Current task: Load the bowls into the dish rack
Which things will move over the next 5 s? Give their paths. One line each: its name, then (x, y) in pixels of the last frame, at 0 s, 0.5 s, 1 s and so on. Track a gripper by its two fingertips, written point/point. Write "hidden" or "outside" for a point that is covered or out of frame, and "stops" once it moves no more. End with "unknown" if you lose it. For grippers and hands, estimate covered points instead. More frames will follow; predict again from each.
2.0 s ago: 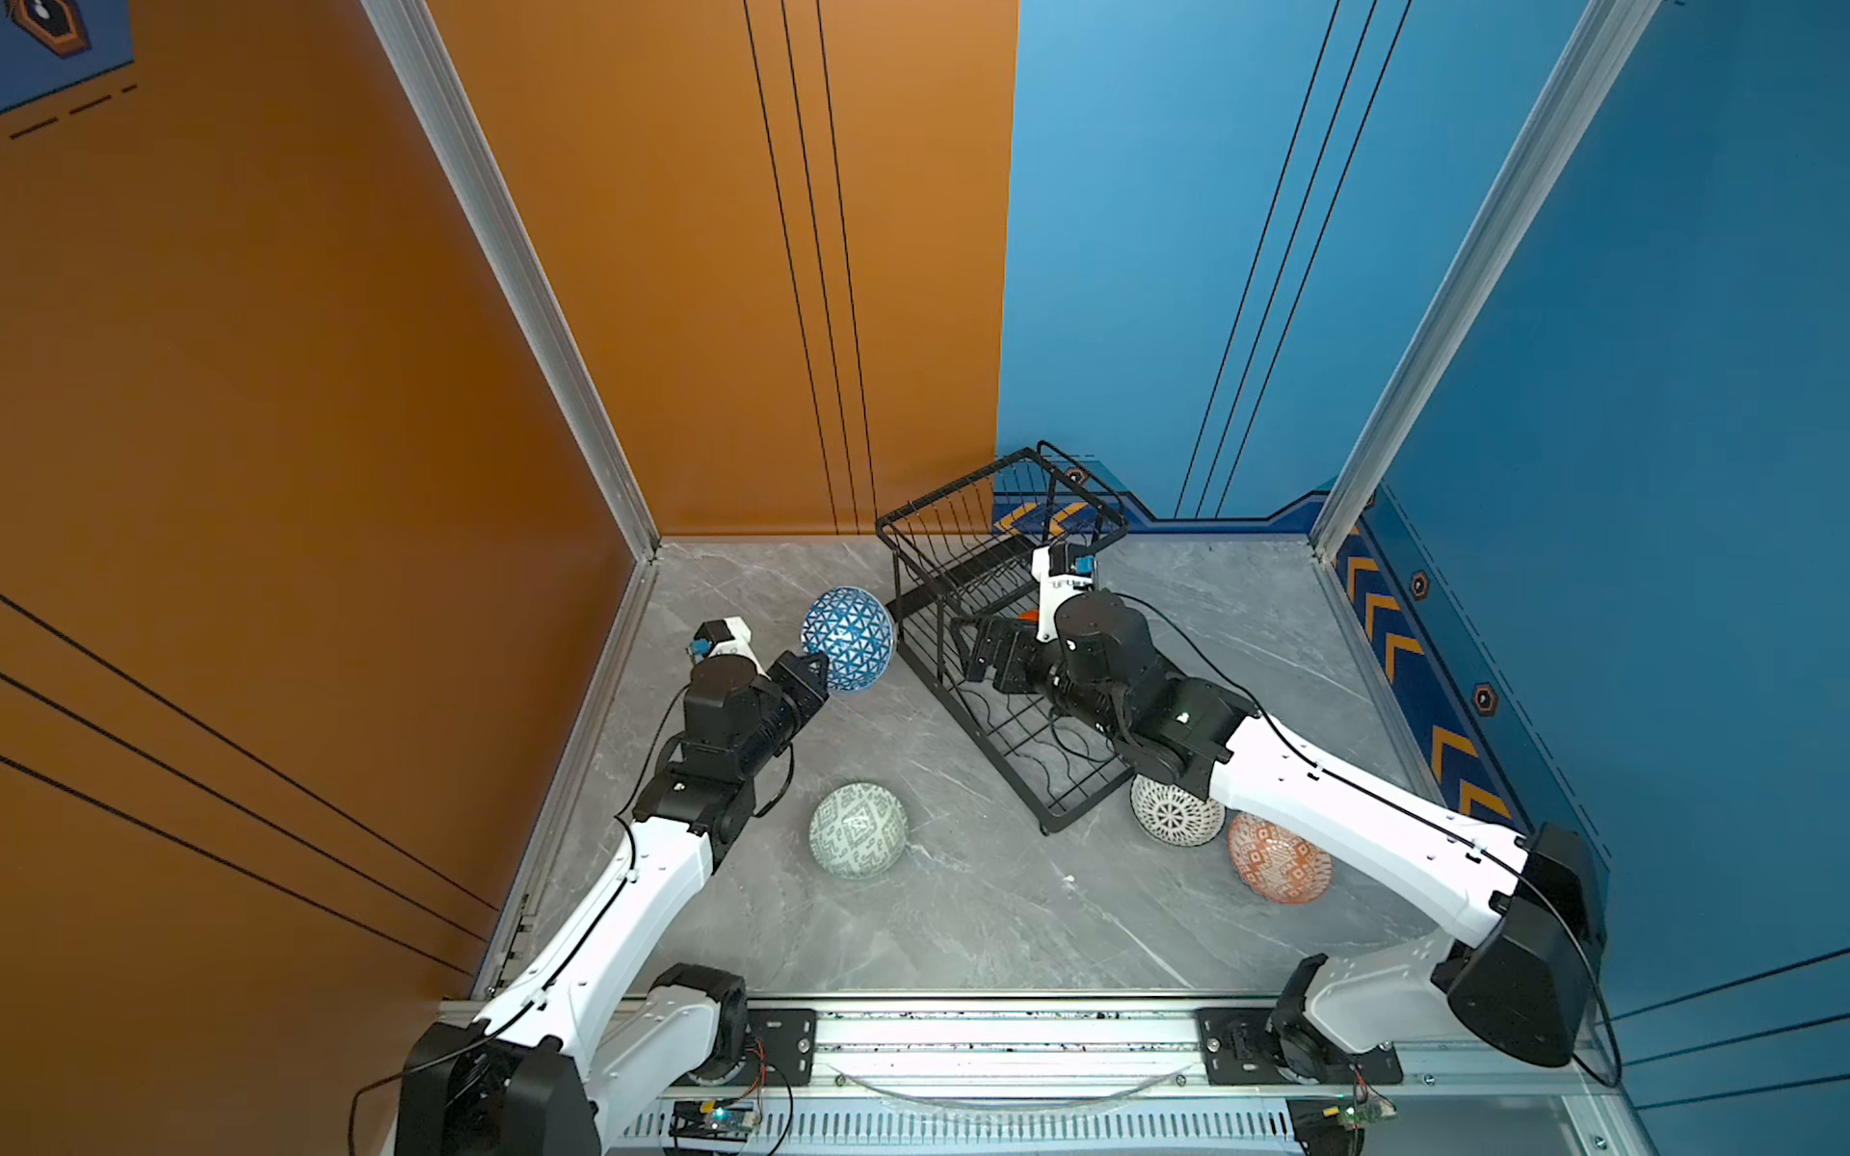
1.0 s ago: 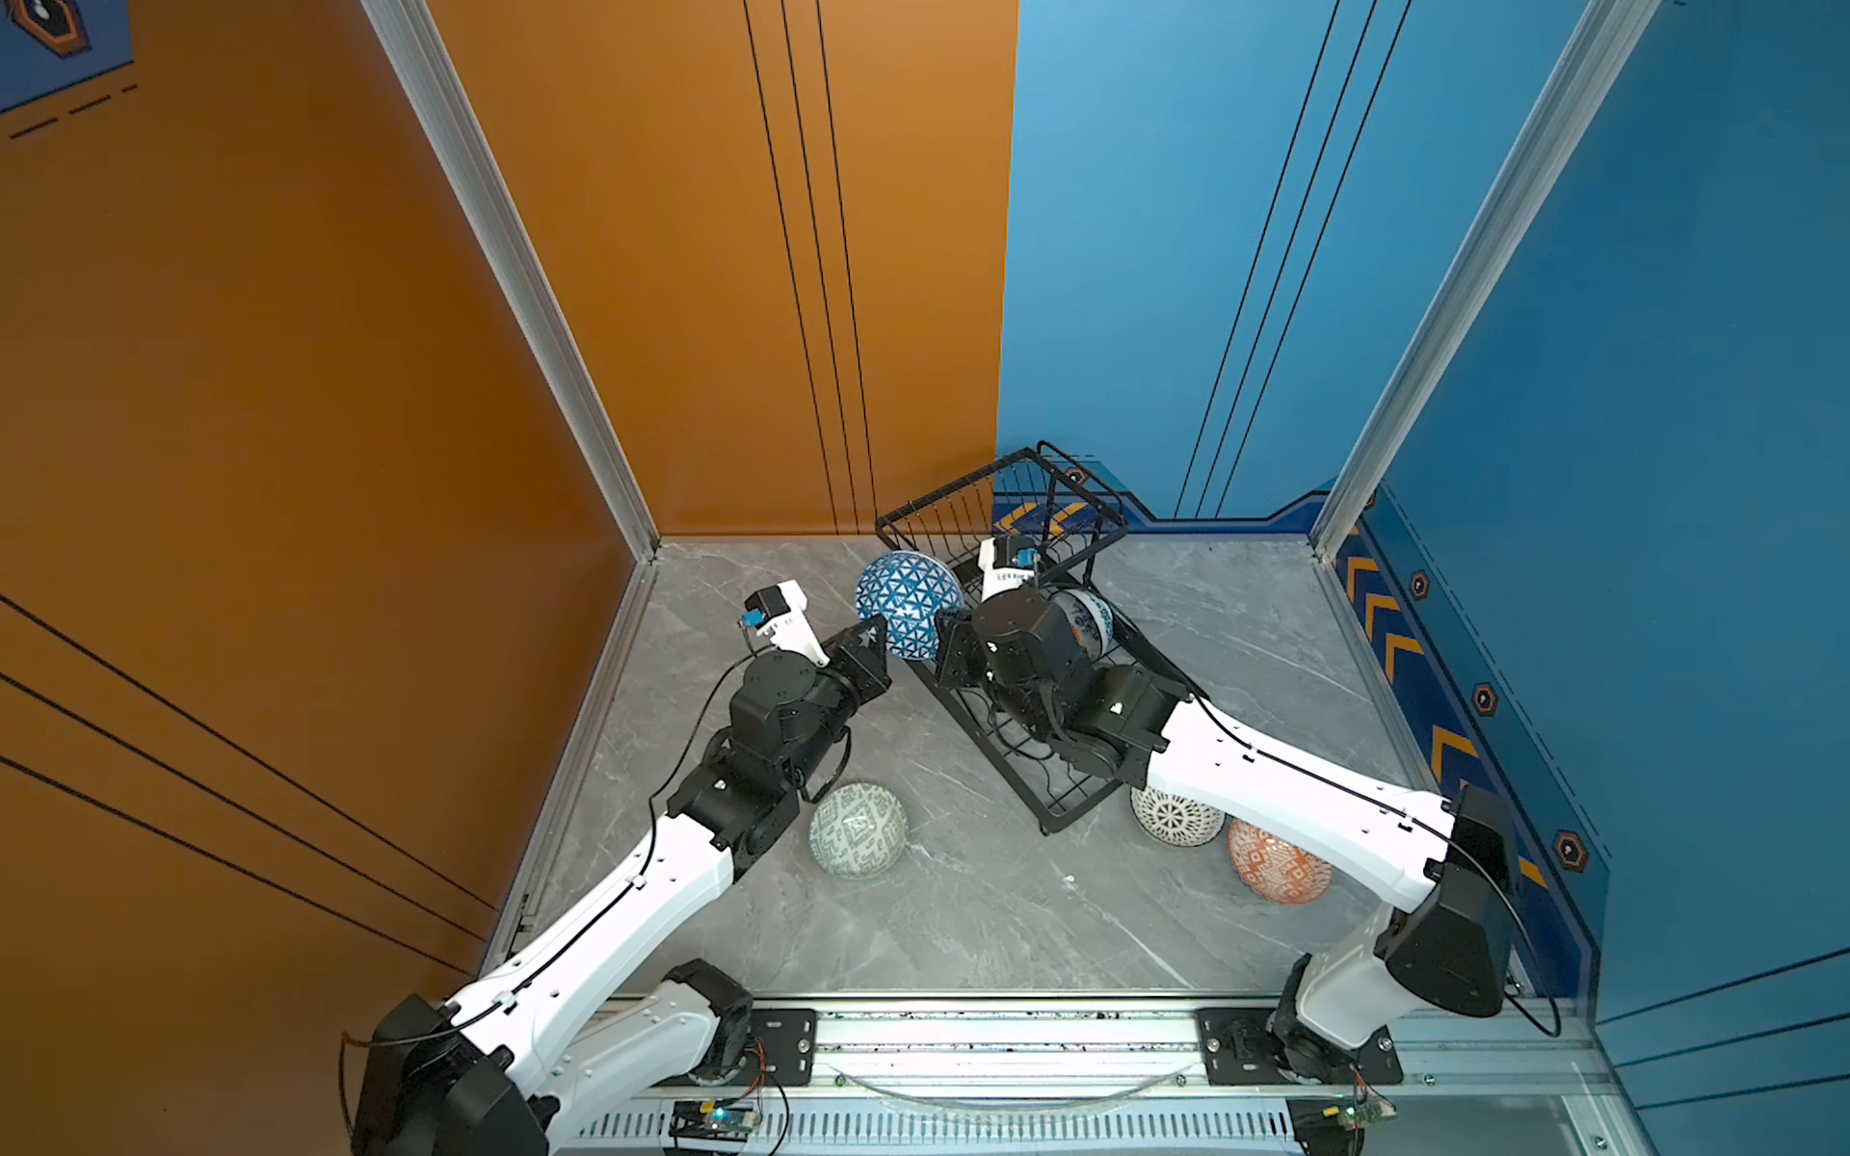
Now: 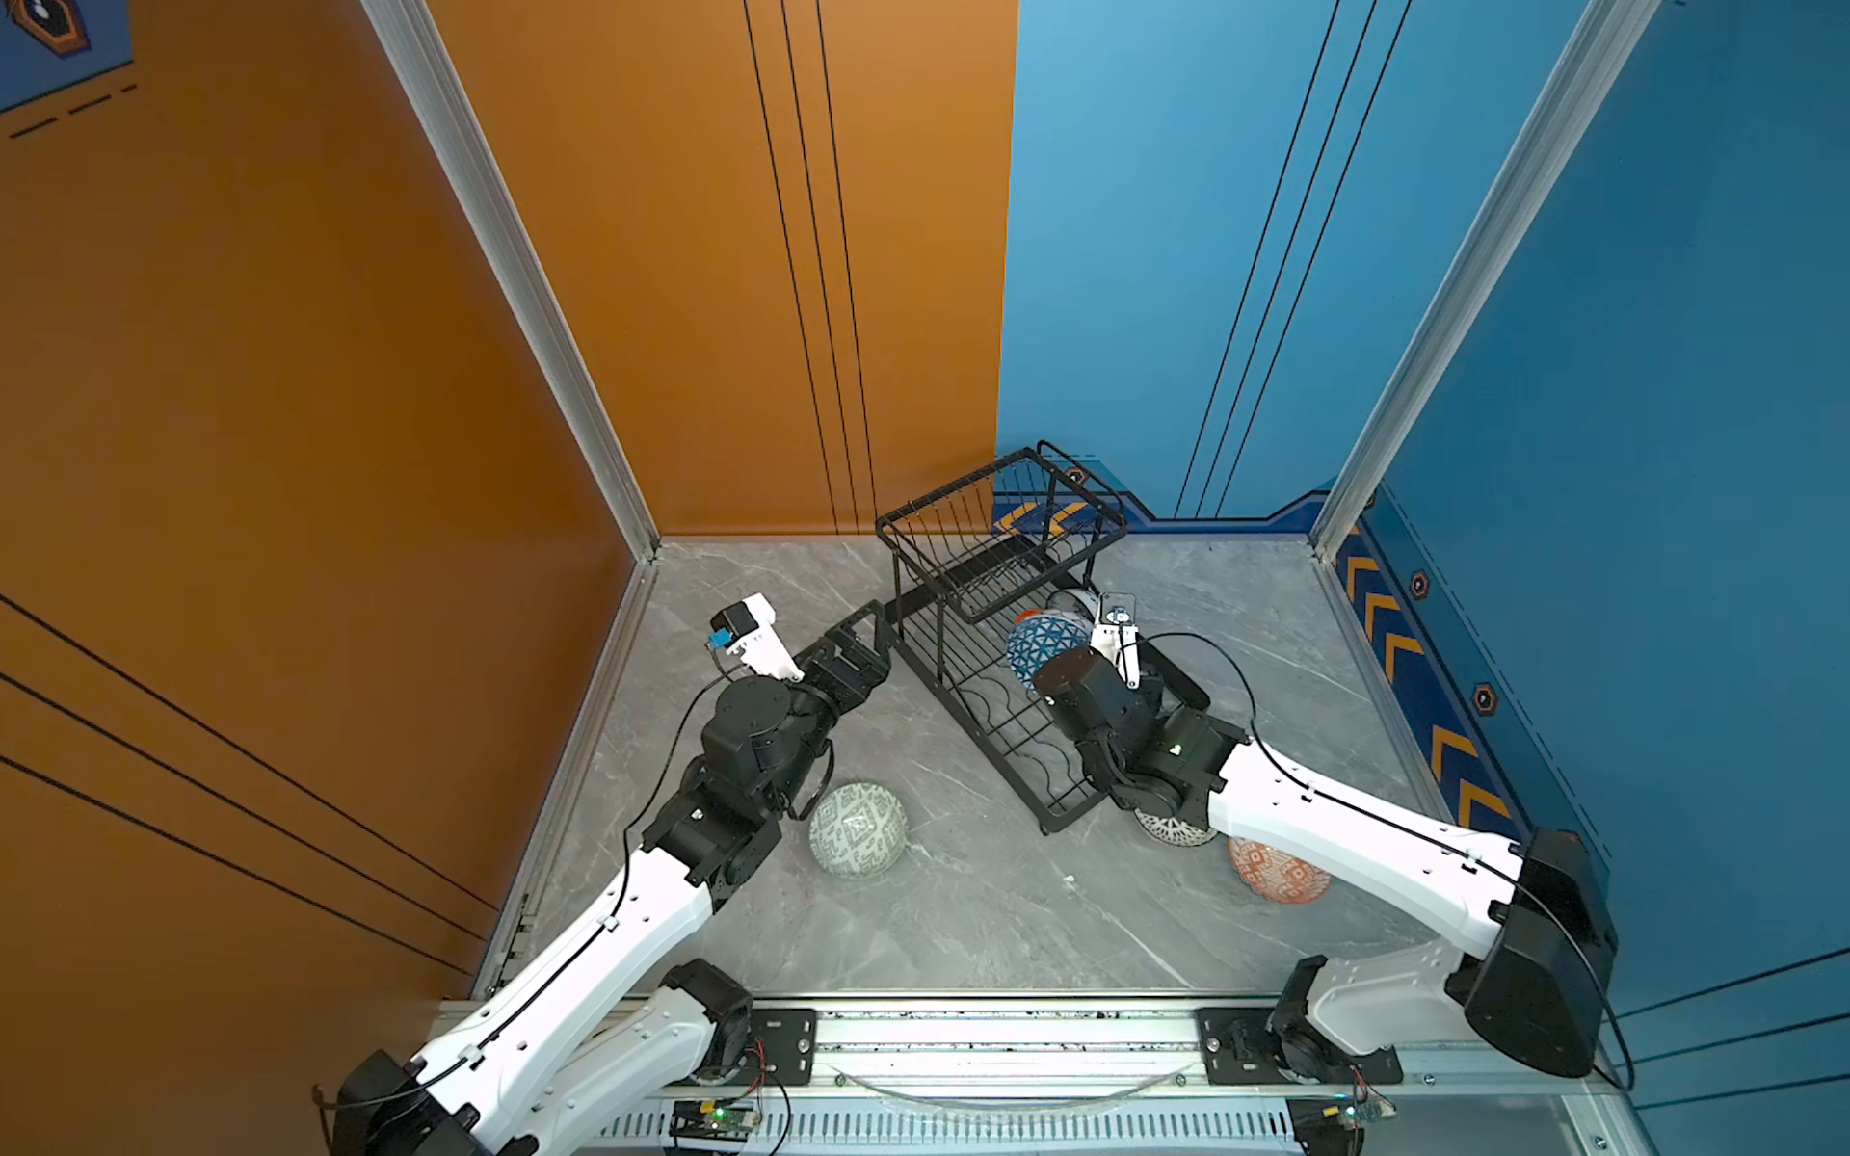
blue patterned bowl: (1052, 653) hidden hidden (1017, 665) (1012, 665) stops
robot's right gripper: (1098, 656)/(1104, 657) (1099, 688)/(1105, 688) (1075, 677)/(1080, 678) (1064, 675)/(1070, 676) (1058, 675)/(1062, 676) (1057, 670)/(1061, 670) (1055, 669)/(1060, 670) (1046, 670)/(1050, 671) (1039, 672)/(1048, 673) stops

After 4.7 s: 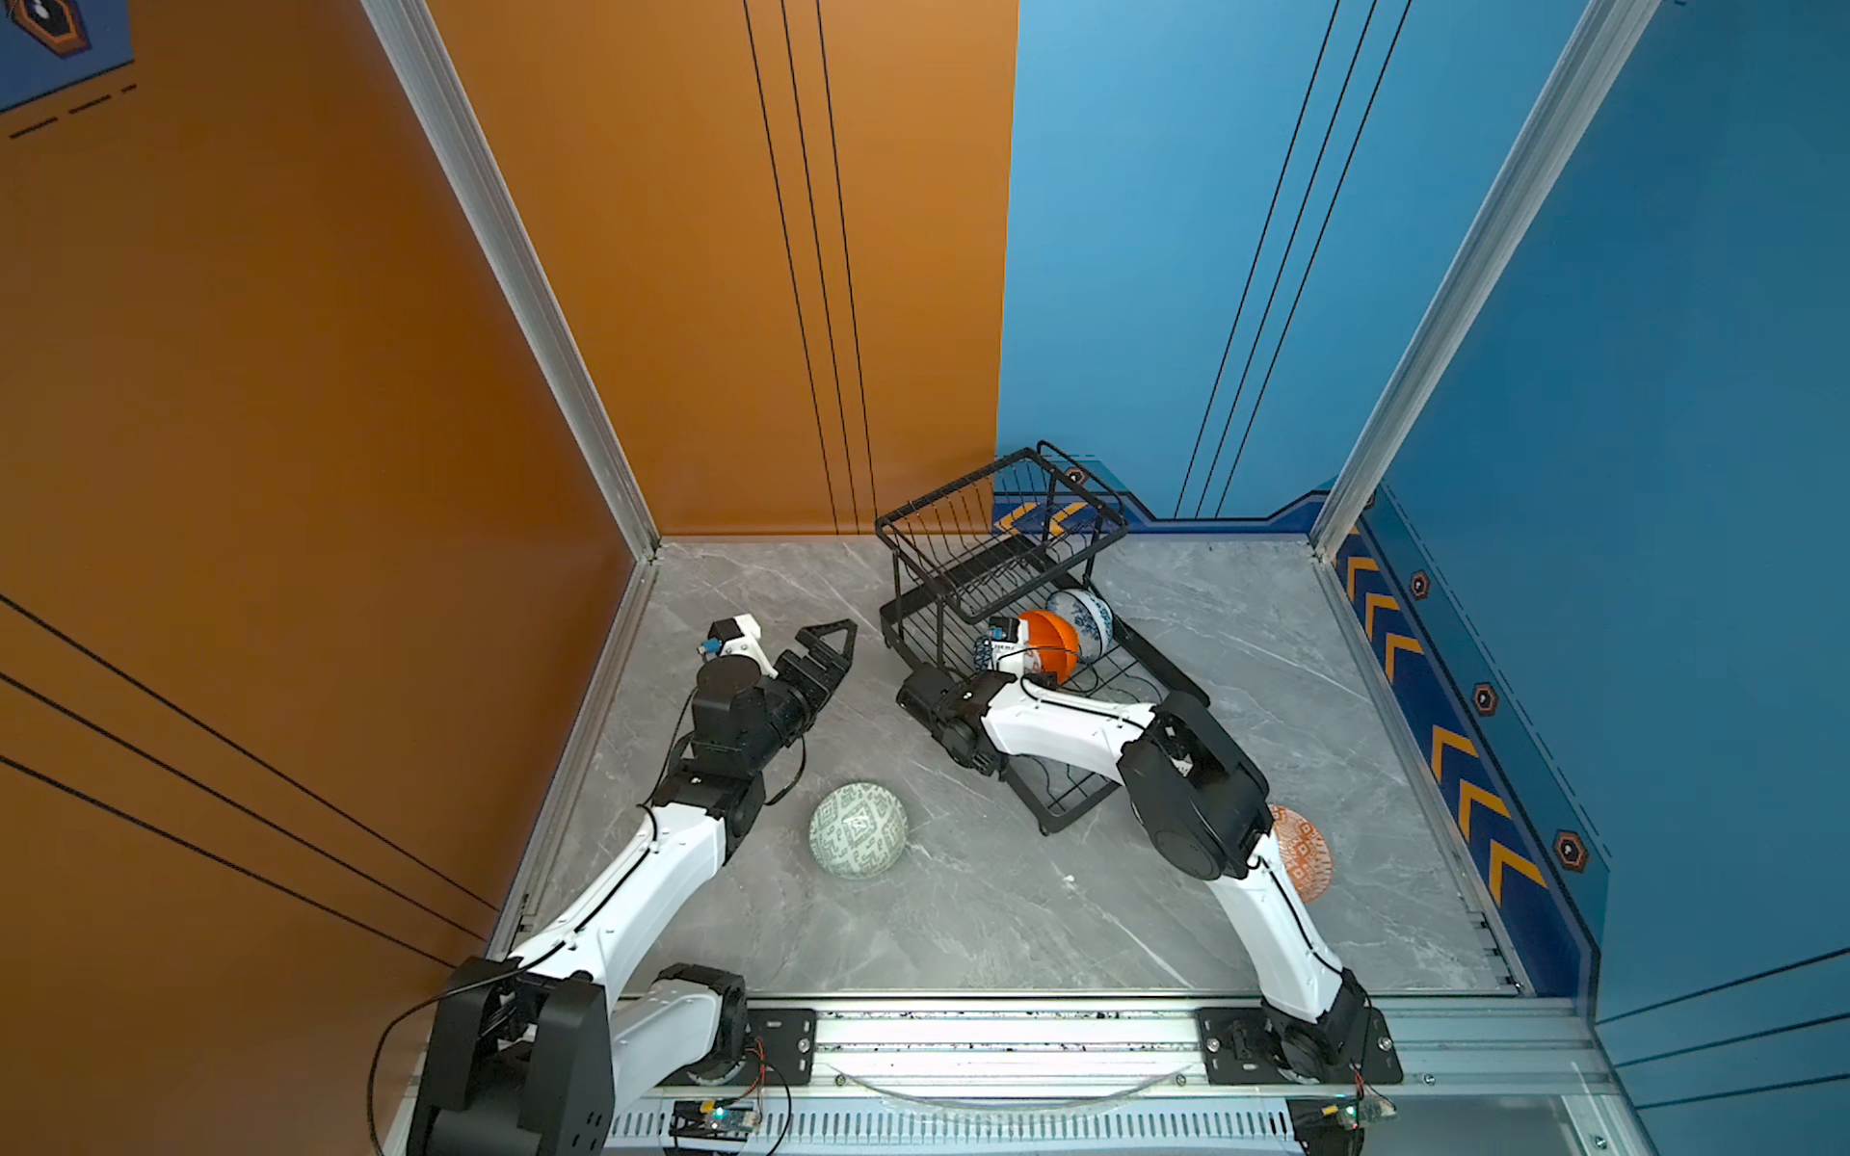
pale green patterned bowl: (859, 829) (859, 829) (859, 829) (859, 829) (859, 829) (861, 825) (875, 805) (883, 776) (880, 730) (885, 717) (897, 715)
robot's left gripper: (826, 670)/(853, 625) (831, 674)/(860, 630) (819, 716)/(857, 672) (810, 793)/(864, 751) (803, 818)/(844, 791) (812, 829)/(835, 816) (833, 817)/(837, 815) (841, 796)/(843, 795) (833, 740)/(835, 738) (847, 739)/(849, 737) (857, 736)/(860, 734)
robot's right gripper: (1032, 675)/(1054, 677) (1029, 681)/(1068, 685) (1028, 694)/(1104, 699) (1069, 667)/(1144, 674) (1057, 675)/(1129, 677) (1052, 679)/(1122, 679) (1054, 676)/(1124, 678) (1050, 677)/(1118, 680) (974, 685)/(1035, 685) (916, 700)/(960, 700) (925, 708)/(952, 707)

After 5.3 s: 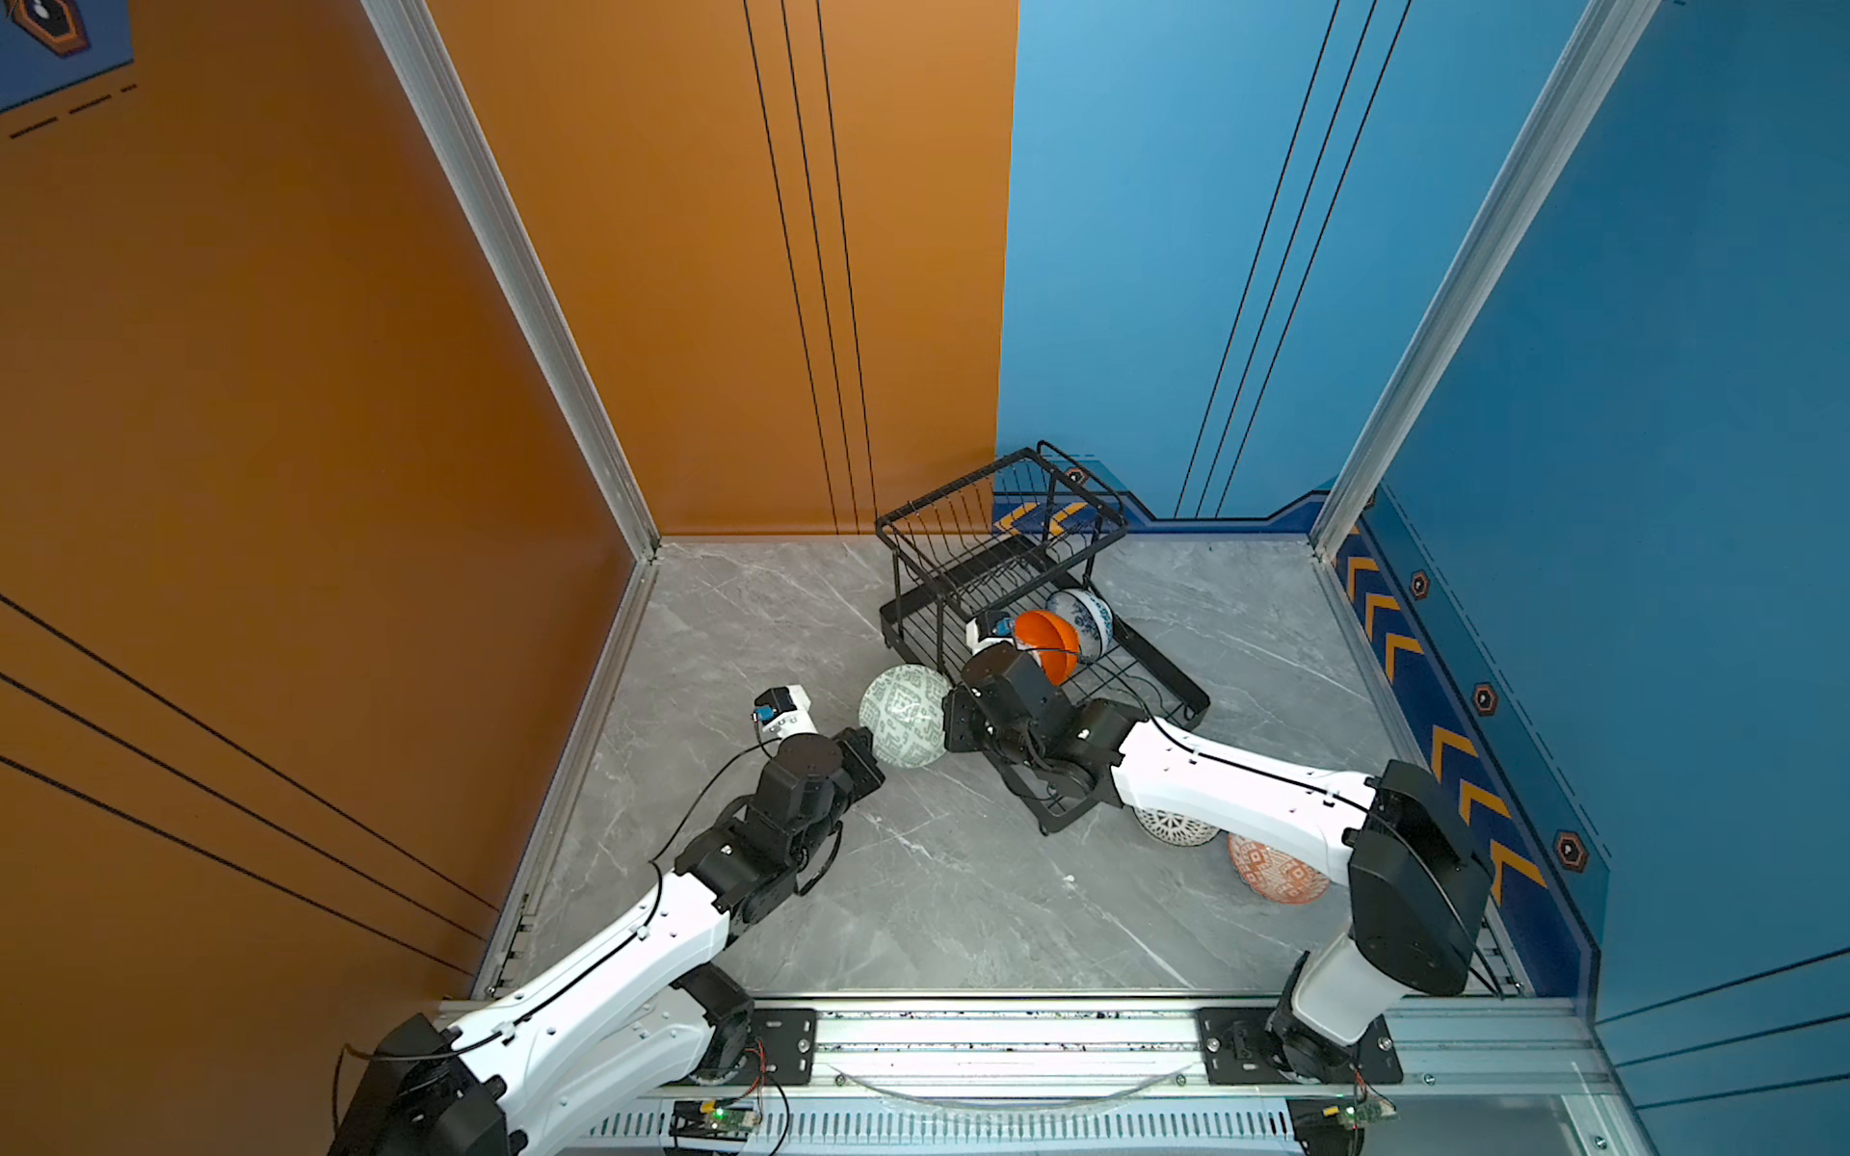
pale green patterned bowl: (908, 717) (936, 711) hidden hidden hidden (1148, 667) stops
robot's left gripper: (868, 735)/(870, 733) (875, 727)/(907, 709) (879, 733)/(931, 704) (927, 714)/(978, 687) (951, 699)/(999, 673) stops
robot's right gripper: (943, 704)/(953, 704) (981, 702)/(984, 702) (1106, 672)/(1109, 671) (1187, 666)/(1191, 665) (1174, 657)/(1176, 656) (1163, 637)/(1164, 636) (1161, 637)/(1162, 636) (1164, 642)/(1165, 641) (1166, 648)/(1168, 647) (1168, 654)/(1170, 653) (1178, 664)/(1180, 663)

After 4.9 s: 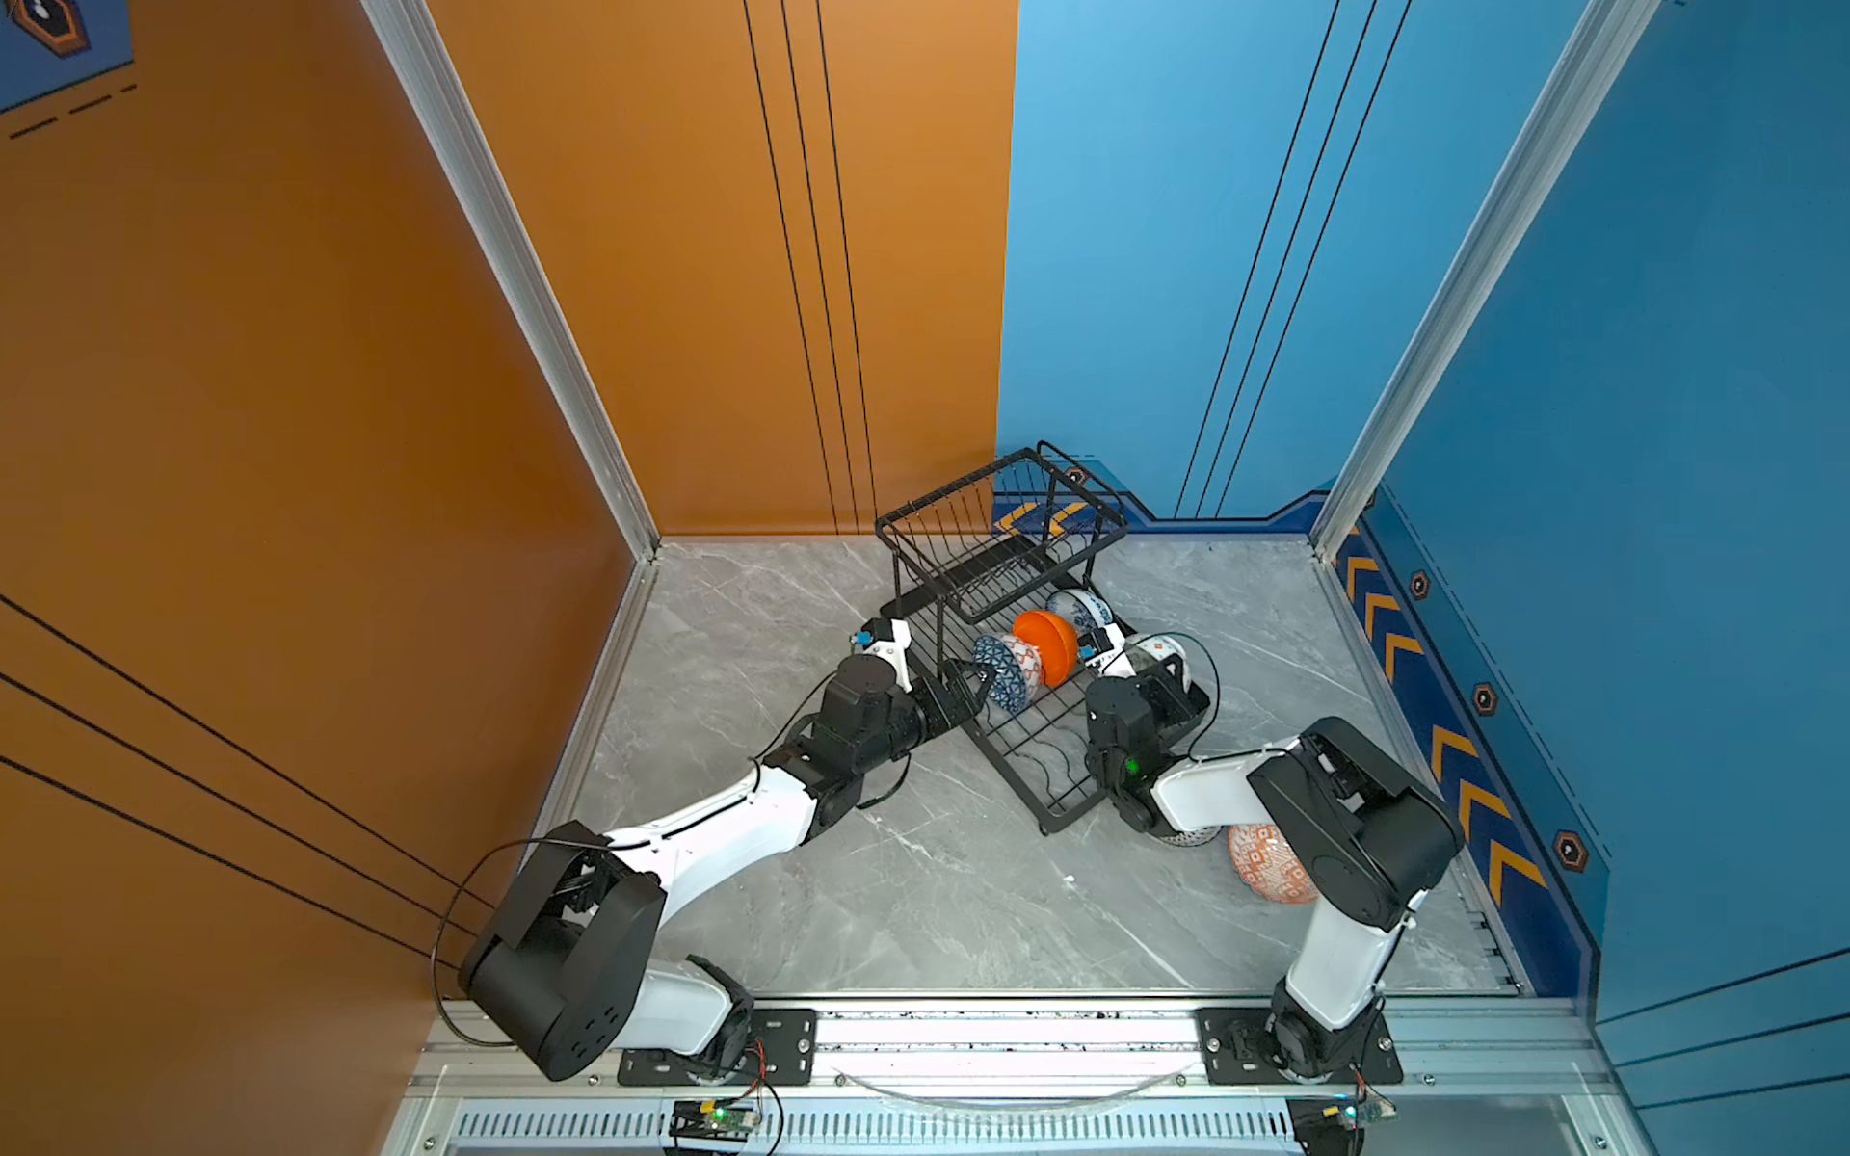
robot's right gripper: (1175, 662)/(1176, 661) (1177, 670)/(1179, 669) (1177, 668)/(1180, 667) (1168, 667)/(1170, 666) (1174, 666)/(1175, 665) (1169, 671)/(1171, 670) (1170, 675)/(1172, 674) (1173, 678)/(1175, 677) (1151, 684)/(1168, 677) (1136, 687)/(1181, 669) (1162, 654)/(1242, 644)

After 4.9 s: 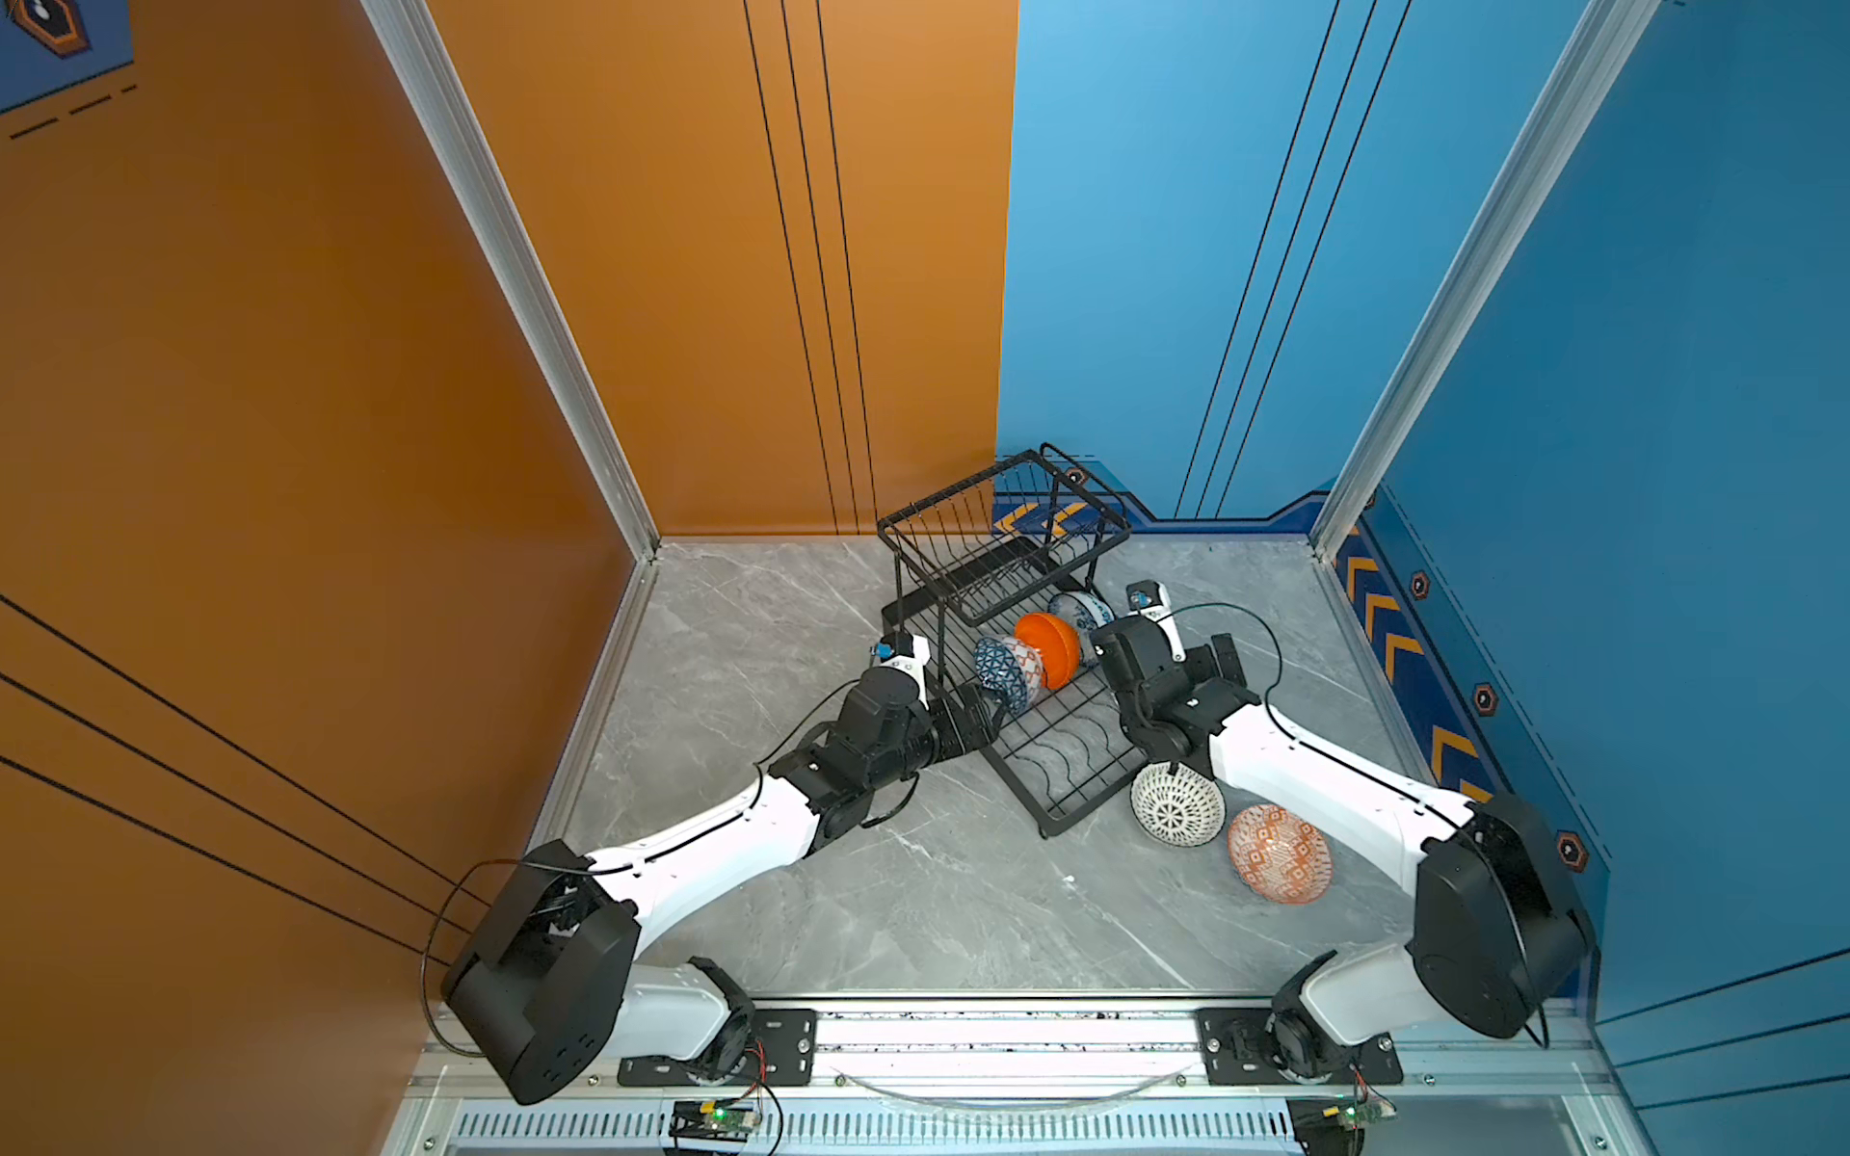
white lattice-patterned bowl: (1176, 803) (1176, 803) (1175, 800) (1175, 796) (1174, 792) (1176, 775) (1163, 718) (1127, 663) (1119, 645) stops
robot's left gripper: (955, 718)/(1009, 700) (982, 726)/(1042, 719) (1011, 728)/(1073, 727) (1012, 730)/(1074, 729) (1013, 732)/(1074, 731) (1027, 728)/(1089, 728) (1059, 713)/(1117, 714) (1084, 695)/(1118, 695) (1085, 670)/(1094, 670) (1086, 652)/(1091, 651) (1083, 654)/(1087, 653)
robot's right gripper: (1149, 658)/(1225, 643) (1203, 701)/(1282, 711) (1200, 788)/(1251, 798) (1197, 791)/(1232, 799) (1207, 798)/(1218, 800) (1217, 783)/(1222, 784) (1215, 725)/(1220, 726) (1166, 660)/(1171, 661) (1160, 649)/(1165, 649) (1163, 645)/(1167, 645) (1143, 629)/(1171, 629)

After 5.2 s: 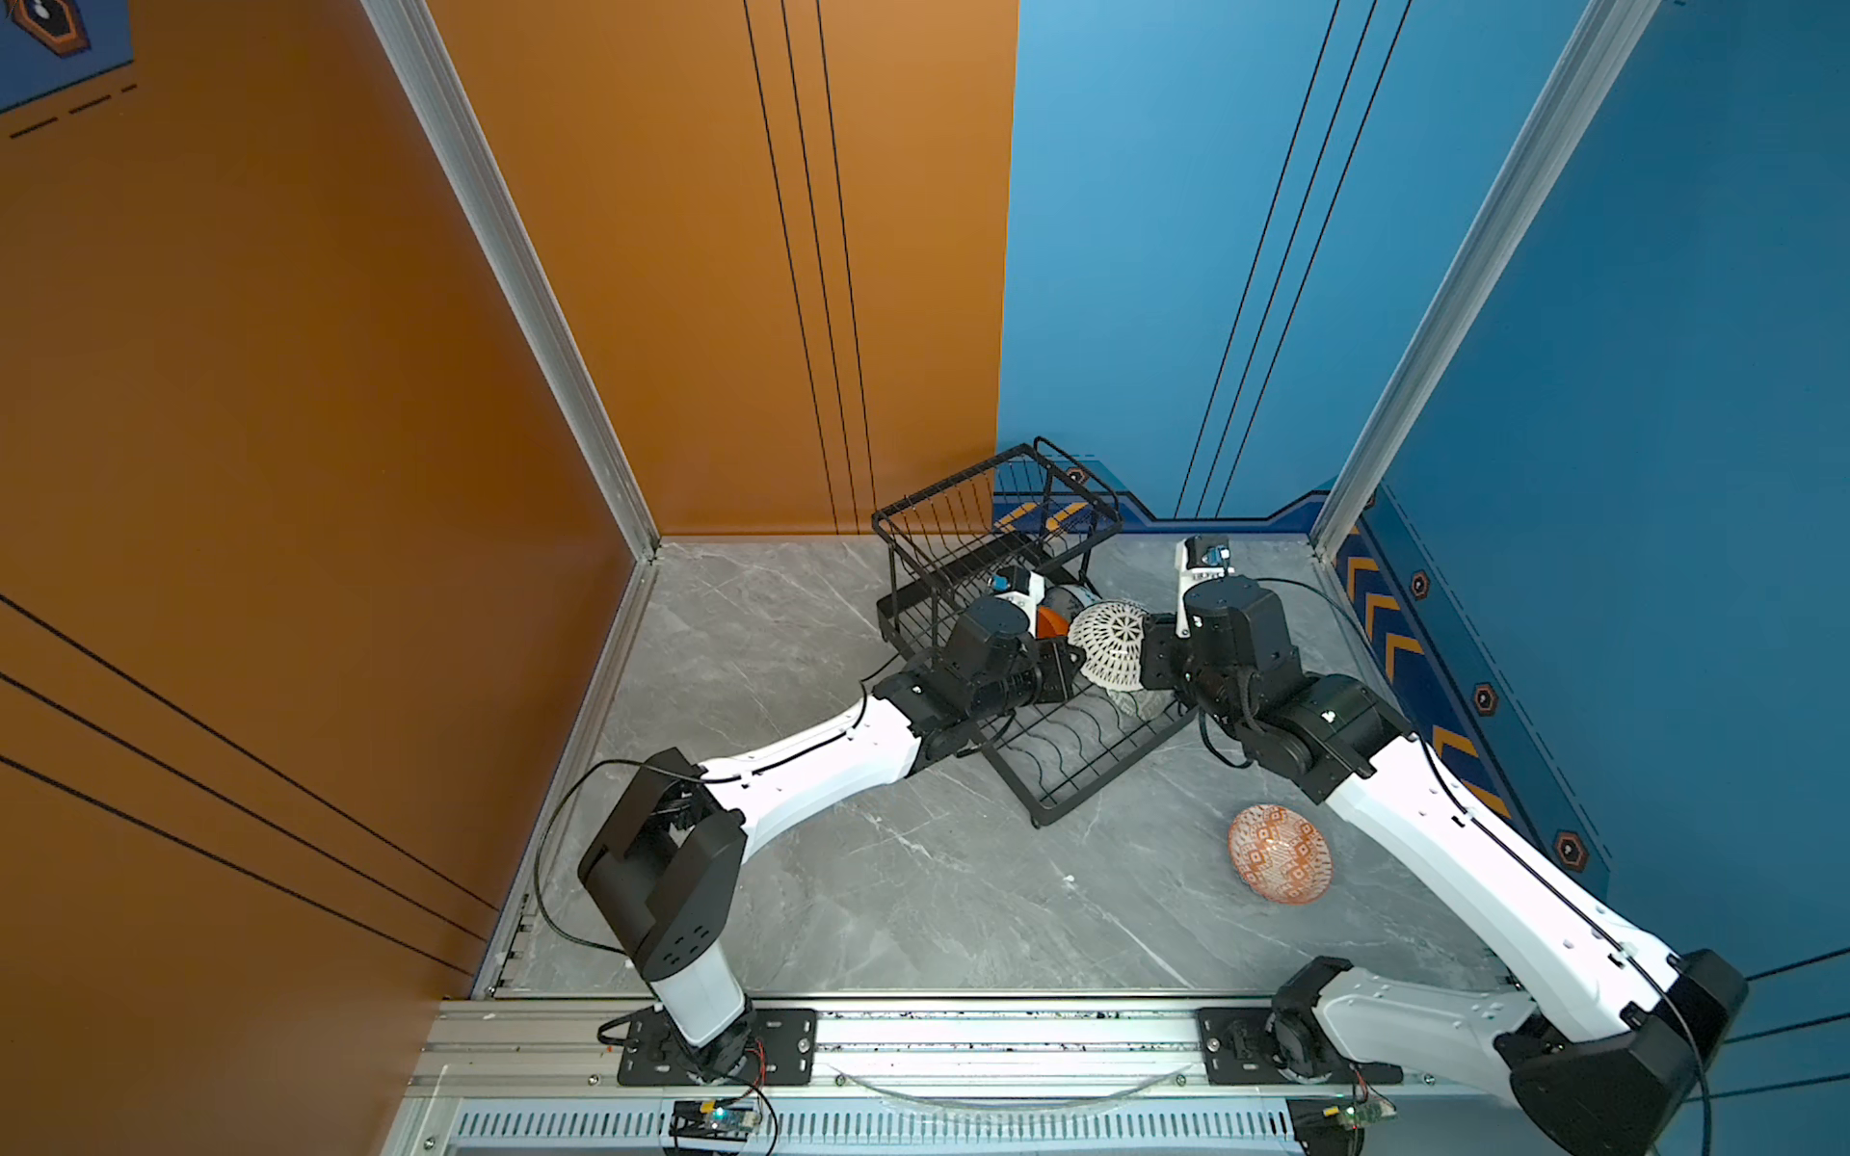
white lattice-patterned bowl: (1116, 647) (1113, 647) (1113, 643) (1106, 649) (1100, 665) (1108, 677) (1109, 685) stops
robot's left gripper: (1081, 655)/(1085, 655) (1078, 654)/(1082, 654) (1077, 654)/(1081, 654) (1076, 656)/(1080, 655) (997, 679)/(1056, 668) (904, 681)/(960, 661) (888, 691)/(942, 669) stops
robot's right gripper: (1145, 620)/(1175, 619) (1132, 631)/(1163, 628) (1141, 636)/(1165, 634) (1153, 640)/(1157, 640) (1147, 657)/(1151, 656) (1155, 657)/(1158, 655) (1135, 656)/(1137, 654) (1131, 659)/(1132, 657) (1129, 668)/(1131, 666) stops

